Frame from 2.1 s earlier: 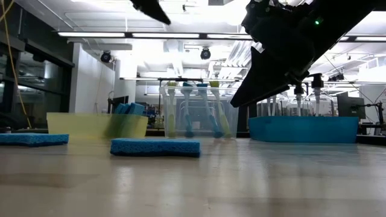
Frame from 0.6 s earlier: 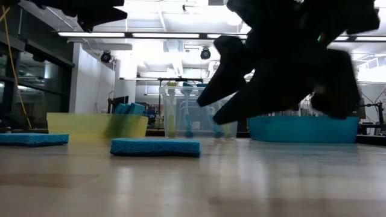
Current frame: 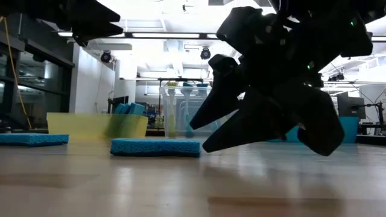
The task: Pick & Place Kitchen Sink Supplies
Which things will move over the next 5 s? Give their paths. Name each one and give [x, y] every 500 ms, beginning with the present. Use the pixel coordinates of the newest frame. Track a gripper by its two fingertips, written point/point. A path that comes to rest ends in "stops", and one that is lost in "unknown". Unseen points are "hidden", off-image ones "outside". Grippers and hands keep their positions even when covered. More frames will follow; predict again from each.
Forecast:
blue sponge: [156, 147] [156, 147] [156, 141] [156, 134] [157, 117] [159, 82] [162, 47] [159, 39] [161, 38] [160, 41] [159, 45]
robot's left gripper: [122, 28]/[120, 17] [122, 29]/[119, 18] [122, 29]/[119, 18] [121, 29]/[117, 16] [121, 29]/[116, 16] [125, 29]/[123, 17] [132, 25]/[132, 8] [140, 38]/[143, 21] [144, 32]/[145, 13] [143, 35]/[145, 17] [145, 43]/[148, 25]
robot's right gripper: [204, 145]/[193, 125] [196, 154]/[187, 134] [194, 153]/[189, 142] [192, 149]/[192, 148] [190, 118]/[190, 118] [190, 71]/[190, 71] [184, 59]/[184, 59] [180, 53]/[180, 53] [183, 55]/[183, 55] [186, 55]/[186, 55] [180, 56]/[180, 56]

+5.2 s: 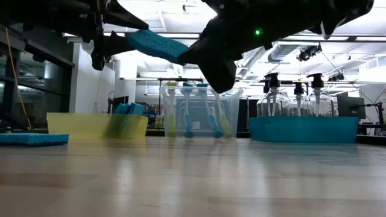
blue sponge: [158, 46] [158, 46] [158, 45] [153, 41] [135, 30] [120, 26] [109, 57] [107, 85] [107, 110] [107, 116] [107, 118]
robot's left gripper: [145, 43]/[148, 26] [146, 34]/[146, 33] [146, 34]/[146, 33] [139, 30]/[139, 30] [121, 20]/[121, 20] [111, 5]/[111, 5] [103, 42]/[103, 42] [104, 79]/[104, 79] [107, 98]/[107, 98] [106, 100]/[106, 100] [110, 106]/[110, 106]
robot's right gripper: [181, 58]/[181, 58] [181, 58]/[181, 58] [178, 56]/[180, 54] [195, 46]/[208, 39] [196, 47]/[209, 40] [196, 48]/[210, 40] [197, 52]/[210, 45] [199, 60]/[212, 52] [198, 60]/[211, 53] [198, 62]/[210, 54] [199, 64]/[211, 57]

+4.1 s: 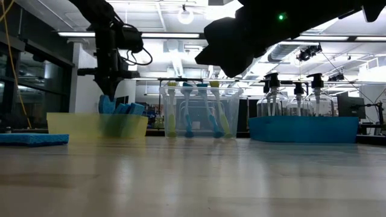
robot's left gripper: [108, 98]/[108, 98] [107, 101]/[107, 101] [111, 106]/[112, 106] [114, 105]/[121, 105] [117, 87]/[124, 87] [114, 68]/[119, 67] [79, 63]/[84, 62] [38, 99]/[44, 98] [30, 109]/[37, 108] [38, 117]/[43, 115] [28, 125]/[23, 123]
robot's right gripper: [198, 60]/[211, 53] [198, 62]/[210, 55] [199, 65]/[211, 57] [198, 66]/[209, 58] [200, 72]/[212, 64] [199, 76]/[209, 69] [195, 80]/[203, 72] stops

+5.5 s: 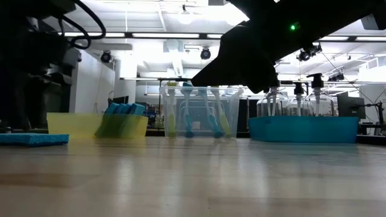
blue sponge: [29, 139] [29, 139] [30, 137] [30, 135] [74, 121] [98, 76] [118, 42] [118, 54] [108, 70] [107, 86] [106, 101]
robot's left gripper: [38, 122]/[23, 122] [41, 136]/[24, 140] [43, 146]/[26, 152] [39, 150]/[38, 150] [87, 115]/[87, 115] [114, 49]/[114, 49] [128, 21]/[128, 21] [120, 36]/[120, 36] [112, 55]/[112, 55] [110, 73]/[110, 73] [108, 90]/[108, 90]
robot's right gripper: [194, 81]/[202, 75] [194, 82]/[202, 76] [194, 84]/[202, 78] [194, 84]/[202, 78] [195, 87]/[203, 81] [196, 90]/[204, 84] [194, 91]/[202, 85] [194, 92]/[201, 86] [191, 95]/[198, 89] stops

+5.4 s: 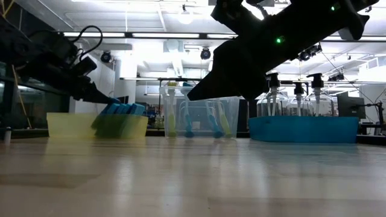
robot's left gripper: [112, 100]/[112, 100] [112, 101]/[112, 101] [113, 98]/[113, 96] [112, 99]/[113, 97] [110, 102]/[111, 100] [106, 102]/[108, 100] [108, 78]/[108, 71] [110, 60]/[106, 50] [101, 51]/[92, 43] [101, 54]/[89, 46] [104, 58]/[93, 49]
robot's right gripper: [190, 96]/[197, 90] [190, 96]/[197, 90] [190, 96]/[198, 90] [190, 96]/[197, 91] [190, 97]/[198, 92] [190, 97]/[198, 92] [188, 85]/[195, 84] [235, 80]/[238, 78] [274, 76]/[274, 87] [285, 74]/[284, 85] [285, 61]/[283, 71]

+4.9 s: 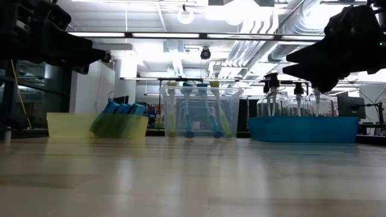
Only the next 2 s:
robot's left gripper: [103, 56]/[92, 47] [103, 59]/[91, 50] [101, 60]/[88, 51] [103, 63]/[91, 54] [102, 68]/[91, 60]
robot's right gripper: [286, 59]/[283, 70] [288, 32]/[283, 45] [296, 17]/[290, 31] [314, 29]/[308, 43] [311, 48]/[310, 59]

